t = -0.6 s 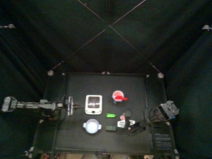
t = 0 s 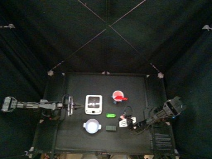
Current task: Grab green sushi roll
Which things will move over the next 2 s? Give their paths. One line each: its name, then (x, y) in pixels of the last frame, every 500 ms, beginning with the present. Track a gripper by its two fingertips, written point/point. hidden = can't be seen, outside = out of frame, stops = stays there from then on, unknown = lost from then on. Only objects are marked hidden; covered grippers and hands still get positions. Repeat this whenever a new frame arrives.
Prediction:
robot's right gripper: (118, 119)/(124, 117) (113, 127)/(117, 122) (111, 130)/(114, 123) (110, 132)/(112, 125) (109, 131)/(111, 124)

